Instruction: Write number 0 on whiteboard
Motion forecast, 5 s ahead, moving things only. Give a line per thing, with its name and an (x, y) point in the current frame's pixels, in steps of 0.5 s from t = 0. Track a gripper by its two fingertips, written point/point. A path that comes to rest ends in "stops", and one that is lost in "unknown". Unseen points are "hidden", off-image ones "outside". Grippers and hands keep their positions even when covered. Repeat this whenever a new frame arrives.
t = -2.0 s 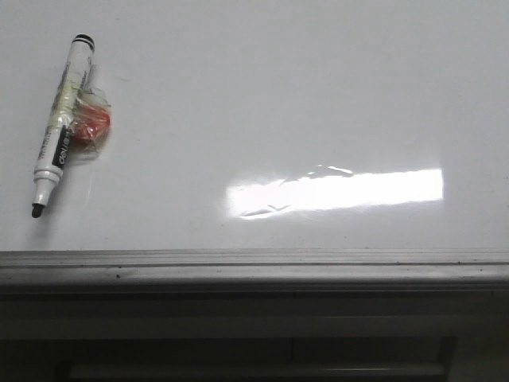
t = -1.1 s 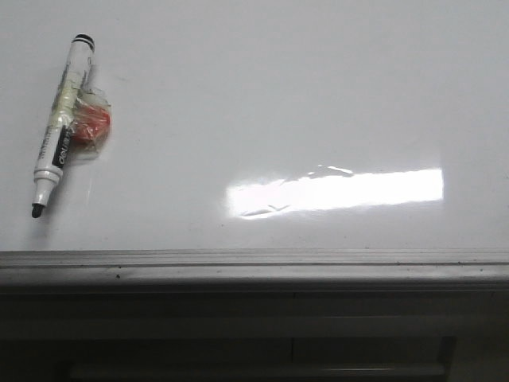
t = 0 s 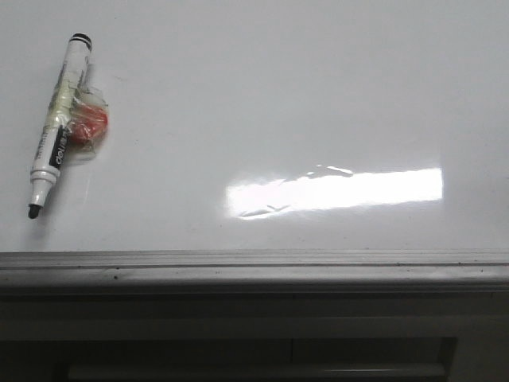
black marker with taped red magnet: (64, 124) (68, 124) (68, 124) (137, 51) (140, 41) (128, 47) (127, 57) (237, 32) hidden hidden (395, 6)
left gripper: outside outside (86, 167)/(48, 179) (117, 121)/(104, 86) (102, 115)/(99, 65) (88, 121)/(88, 67) (94, 98)/(104, 47) outside outside outside outside

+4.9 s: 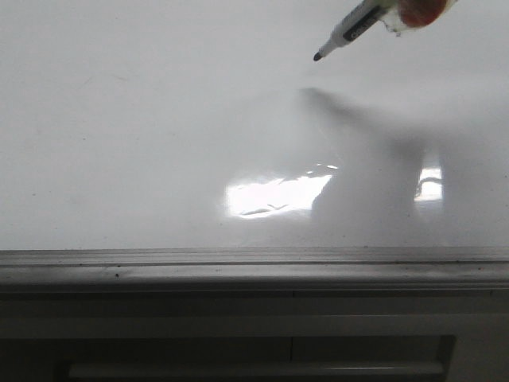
black marker with taped red magnet: (398, 0) (379, 32) (370, 65) (415, 115) (460, 93) hidden hidden (199, 0) (0, 55) (0, 53) (2, 31)
right gripper: outside (406, 0)/(415, 0) (398, 32)/(410, 30) (461, 94)/(468, 88) (506, 68)/(507, 72) outside outside outside (4, 23)/(26, 8) (1, 16)/(15, 3) (0, 12)/(8, 0)

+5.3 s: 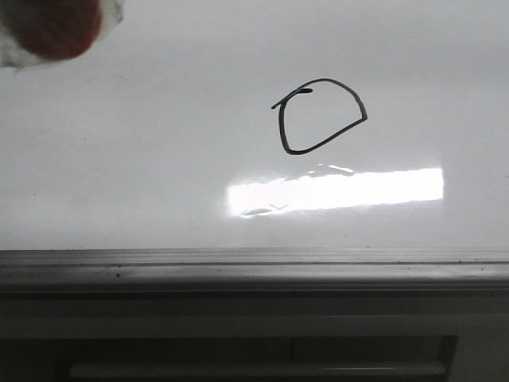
black marker with taped red magnet: (4, 0) (53, 40) (95, 70) (110, 60) (116, 53) (115, 59) (114, 64) stops
left gripper: outside outside (106, 95)/(76, 104) (126, 83)/(97, 95) (139, 78)/(108, 93) (155, 67)/(104, 92) outside outside outside outside outside

